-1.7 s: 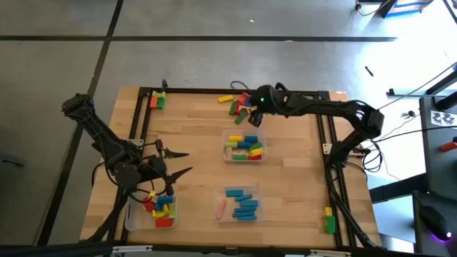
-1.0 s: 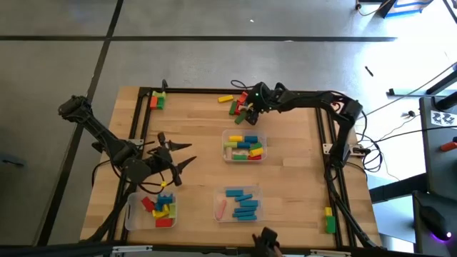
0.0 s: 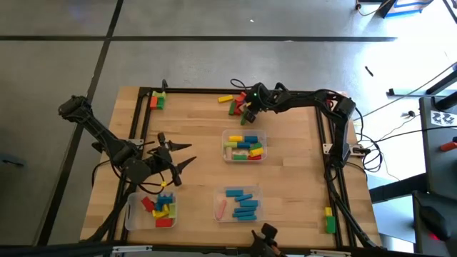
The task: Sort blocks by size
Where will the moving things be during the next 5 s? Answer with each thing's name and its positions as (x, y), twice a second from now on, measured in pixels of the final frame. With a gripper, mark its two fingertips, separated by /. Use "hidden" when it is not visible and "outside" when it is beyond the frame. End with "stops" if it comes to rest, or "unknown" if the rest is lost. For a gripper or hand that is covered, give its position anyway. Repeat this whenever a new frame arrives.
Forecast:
pale green notched block: (244, 108) (244, 109) (236, 129) (218, 156) (196, 178) (175, 200) (167, 210) (168, 211) stops
robot's left gripper: (192, 145)/(196, 156) (192, 145)/(196, 156) (190, 153)/(194, 165) (188, 160)/(190, 173) (188, 161)/(190, 174) (187, 161)/(190, 173) (188, 161)/(190, 173) (186, 165)/(187, 178) (186, 164)/(188, 176) (186, 163)/(188, 176) (189, 157)/(191, 169)
robot's right gripper: (248, 107)/(249, 105) (249, 103)/(250, 102) (238, 120)/(238, 118) (217, 154)/(218, 152) (195, 182)/(195, 180) (173, 199)/(173, 196) (167, 205)/(167, 199) (179, 208)/(177, 196) (213, 179)/(213, 168) (251, 137)/(256, 129) (274, 110)/(283, 104)

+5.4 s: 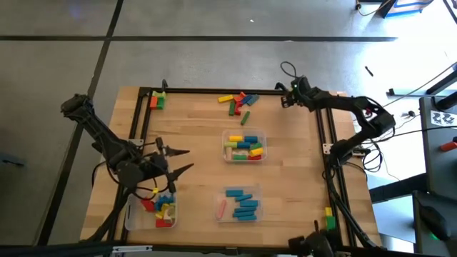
green notched block: hidden hidden hidden hidden (246, 128) (214, 162) (185, 193) (175, 202) (173, 206) stops
robot's left gripper: (190, 152)/(194, 164) (191, 146)/(196, 157) (191, 146)/(196, 157) (191, 146)/(196, 158) (187, 160)/(190, 172) (187, 161)/(189, 174) (186, 162)/(189, 175) stops
robot's right gripper: (289, 98)/(299, 96) (293, 98)/(301, 96) (292, 97)/(294, 97) (273, 97)/(274, 97) (239, 136)/(240, 134) (210, 178)/(210, 175) (183, 201)/(182, 198) (165, 212)/(165, 209) (165, 217)/(163, 206) (179, 217)/(174, 204) (192, 213)/(187, 201)

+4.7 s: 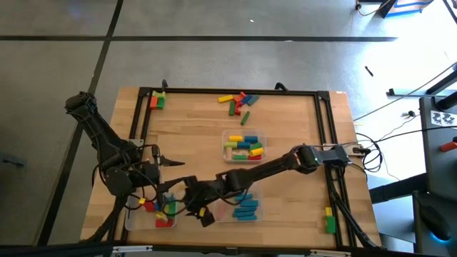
robot's left gripper: (185, 164)/(187, 177) (185, 164)/(187, 177) (185, 161)/(187, 174) (188, 153)/(192, 164) (191, 144)/(196, 154) (193, 139)/(199, 148) (195, 131)/(201, 140) (198, 127)/(204, 135) (198, 130)/(204, 138) (198, 131)/(204, 140) (197, 139)/(201, 149)
robot's right gripper: (186, 214)/(181, 202) (195, 210)/(190, 198) (213, 186)/(210, 175) (243, 139)/(246, 128) (248, 117)/(254, 110) (246, 109)/(253, 103) (245, 101)/(251, 96) (233, 107)/(240, 103) (234, 111)/(241, 107) (234, 112)/(237, 111) (233, 113)/(235, 110)

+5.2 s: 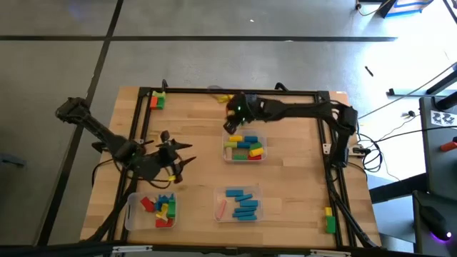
red notched block: hidden (204, 166) (186, 186) (169, 202) (165, 208) (164, 210) stops
robot's left gripper: (193, 145)/(197, 155) (182, 149)/(185, 161) (181, 149)/(184, 160) (181, 149)/(184, 160) (181, 149)/(184, 160) (181, 149)/(184, 161) (181, 150)/(184, 161) (185, 145)/(190, 156) (193, 139)/(198, 148) (195, 134)/(201, 143) (195, 130)/(202, 138)
robot's right gripper: (226, 118)/(229, 114) (203, 171)/(203, 166) (187, 201)/(186, 196) (169, 211)/(168, 205) (166, 216)/(165, 208) (174, 221)/(171, 208) (190, 210)/(187, 196) (215, 168)/(216, 155) (247, 134)/(252, 124) (257, 117)/(264, 109) (262, 108)/(269, 100)

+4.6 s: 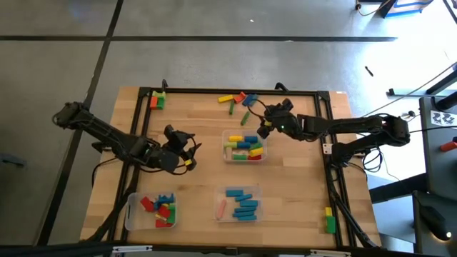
orange-red notched block: (240, 97) (240, 97) (240, 97) (240, 97) (240, 97) (240, 97) (239, 97) (233, 102) (226, 114) (218, 141) (213, 165)
robot's left gripper: (195, 134)/(201, 143) (195, 128)/(201, 136) (194, 126)/(201, 134) (194, 126)/(201, 134) (194, 126)/(201, 134) (194, 126)/(201, 134) (195, 126)/(201, 134) (196, 131)/(202, 140) (197, 141)/(202, 150) (195, 149)/(199, 159) (192, 160)/(194, 171)
robot's right gripper: (258, 115)/(266, 107) (264, 104)/(272, 96) (250, 95)/(257, 90) (242, 97)/(249, 92) (240, 96)/(247, 91) (239, 96)/(245, 92) (241, 95)/(242, 94) (241, 90)/(242, 89) (227, 110)/(228, 108) (221, 134)/(221, 132) (216, 161)/(216, 158)

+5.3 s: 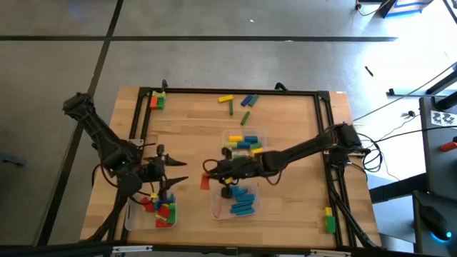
orange-red notched block: (206, 181) (182, 202) (167, 209) (171, 215) stops
robot's left gripper: (188, 165)/(189, 176) (187, 163)/(188, 174) (187, 163)/(189, 175) (187, 163)/(189, 175) (186, 166)/(187, 178) (186, 165)/(187, 177) (189, 159)/(191, 171) (192, 147)/(196, 157) (194, 147)/(198, 157) stops
robot's right gripper: (207, 176)/(207, 174) (184, 195)/(184, 192) (166, 203)/(166, 200) (171, 203)/(171, 192) (191, 199)/(190, 187) (217, 177)/(218, 165) (253, 147)/(257, 138) (260, 129)/(266, 123) (262, 119)/(270, 115) (263, 112)/(270, 109) (248, 110)/(254, 108)

